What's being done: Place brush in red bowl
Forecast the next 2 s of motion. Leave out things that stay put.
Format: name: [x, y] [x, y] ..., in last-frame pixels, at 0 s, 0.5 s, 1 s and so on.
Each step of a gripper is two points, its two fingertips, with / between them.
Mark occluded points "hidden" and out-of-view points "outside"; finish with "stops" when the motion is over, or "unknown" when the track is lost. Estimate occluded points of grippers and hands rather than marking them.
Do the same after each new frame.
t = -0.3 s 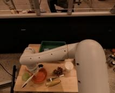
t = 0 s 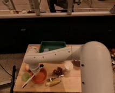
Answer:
white brush with black bristles: [33, 76] [34, 76] [36, 76] [36, 76] [36, 75]
robot's right gripper: [35, 75]/[34, 75] [36, 75]/[35, 75] [38, 75]/[37, 75] [41, 76]/[36, 72] [43, 77]/[33, 70]

